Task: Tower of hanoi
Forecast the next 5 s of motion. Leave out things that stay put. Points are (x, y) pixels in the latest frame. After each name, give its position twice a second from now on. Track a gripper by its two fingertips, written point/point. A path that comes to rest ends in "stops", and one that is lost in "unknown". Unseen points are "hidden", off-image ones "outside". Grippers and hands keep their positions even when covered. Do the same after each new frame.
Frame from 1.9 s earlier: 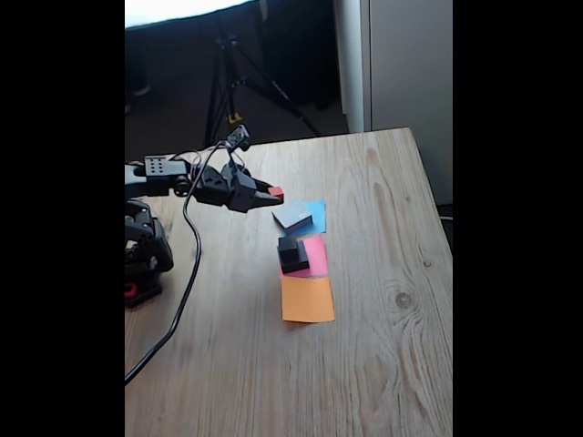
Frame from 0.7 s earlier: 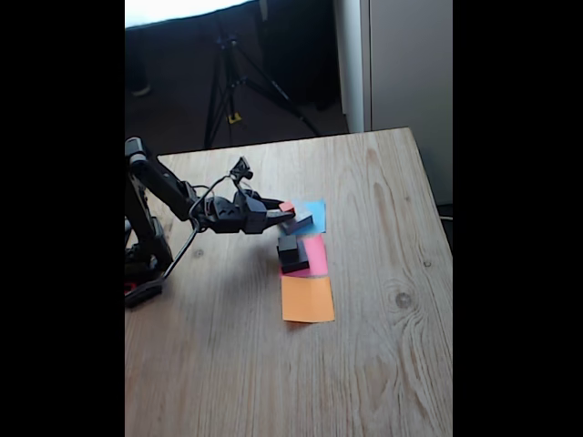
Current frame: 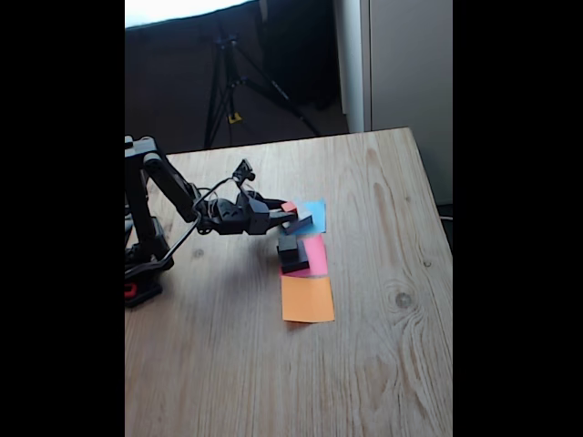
black robot gripper: (297, 216)/(290, 204) (299, 206)/(288, 190) (290, 194)/(279, 178) (263, 177)/(260, 171) (245, 184)/(244, 178) (229, 196)/(229, 188) (261, 247)/(262, 218) (278, 253)/(277, 222) (287, 254)/(283, 222) stops

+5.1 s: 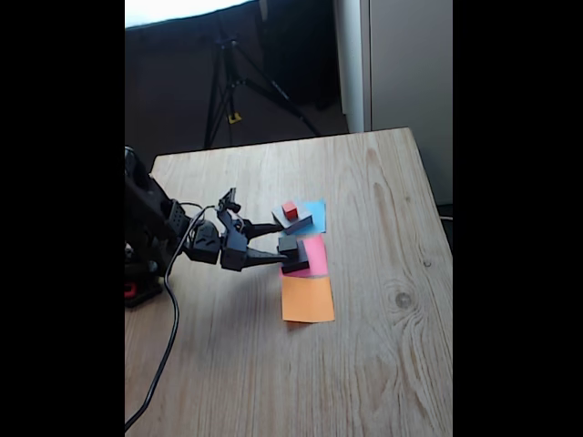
small black cube: (288, 248) (288, 248) (288, 247) (288, 247) (289, 245) (291, 239) (296, 219) (284, 192) (249, 168) (260, 210) (280, 264)
black robot gripper: (288, 259)/(284, 228) (291, 259)/(285, 229) (291, 259)/(287, 232) (291, 258)/(288, 237) (292, 256)/(289, 238) (294, 251)/(290, 233) (299, 231)/(295, 212) (284, 205)/(284, 186) (249, 182)/(249, 162) (258, 224)/(263, 206) (277, 277)/(283, 258)

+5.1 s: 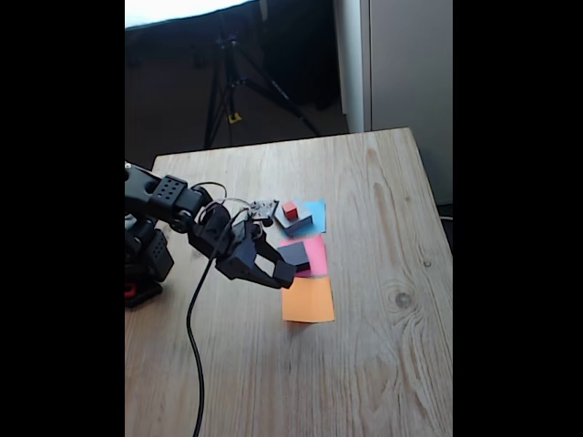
small black cube: (283, 275) (296, 285) (297, 292) (292, 295) (291, 297) (293, 298) (294, 294) stops
black robot gripper: (281, 287)/(287, 269) (295, 298)/(298, 276) (295, 305)/(298, 282) (290, 308)/(294, 285) (290, 309)/(294, 284) (292, 309)/(298, 278) (290, 299)/(296, 271) (275, 252)/(278, 235) (252, 190)/(252, 185) (221, 169)/(220, 163) (246, 198)/(241, 182)

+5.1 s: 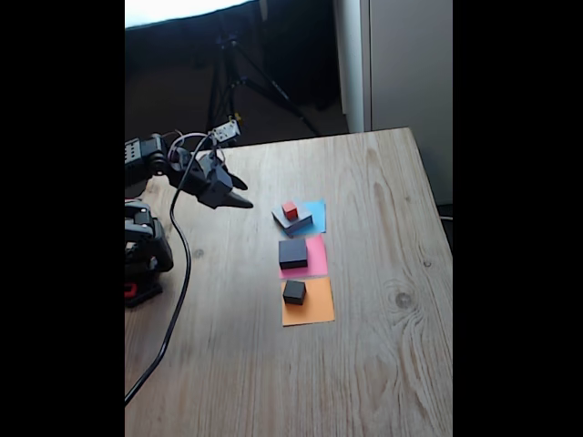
black robot gripper: (253, 206)/(248, 188) (277, 217)/(267, 193) (282, 217)/(271, 194) (285, 222)/(273, 199) (292, 219)/(280, 198) (297, 217)/(284, 197) (298, 217)/(285, 200) (298, 216)/(286, 198) (298, 215)/(287, 196) (298, 215)/(289, 200) (298, 215)/(291, 203)

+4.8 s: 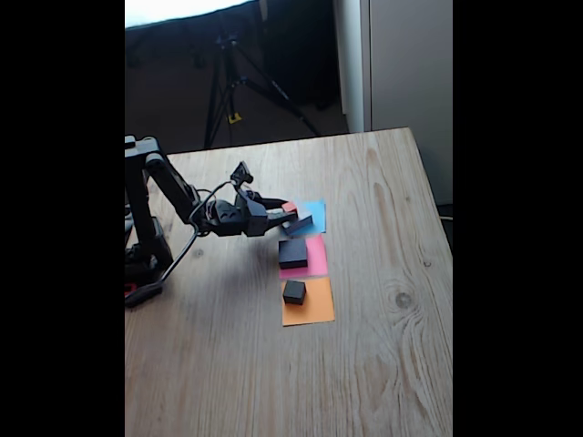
small red cube: (290, 210) (290, 210) (294, 199) (276, 184) (244, 166) (251, 208) (271, 251) (288, 267) (291, 277) (291, 280) (290, 281)
black robot gripper: (298, 215)/(291, 203) (298, 215)/(291, 203) (301, 204)/(294, 193) (282, 191)/(277, 178) (248, 175)/(247, 159) (254, 218)/(256, 201) (274, 262)/(277, 243) (290, 276)/(292, 258) (293, 285)/(294, 266) (293, 288)/(295, 269) (293, 290)/(295, 270)

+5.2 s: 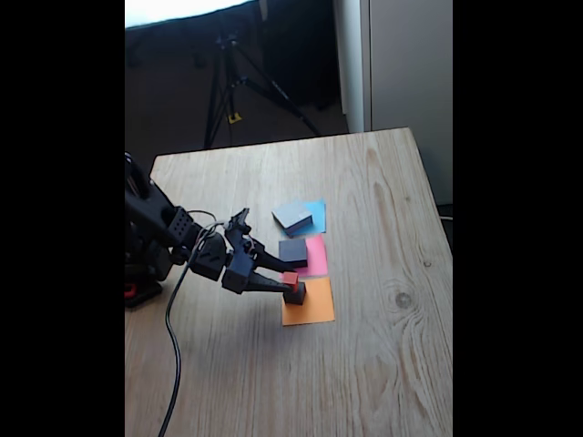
black robot gripper: (292, 290)/(294, 270) (292, 290)/(294, 271) (288, 276)/(290, 260) (284, 262)/(286, 249) (271, 242)/(274, 231) (236, 211)/(236, 197) (242, 221)/(240, 190) (259, 235)/(255, 201) (279, 249)/(274, 217) (279, 256)/(275, 223) (280, 262)/(275, 230)

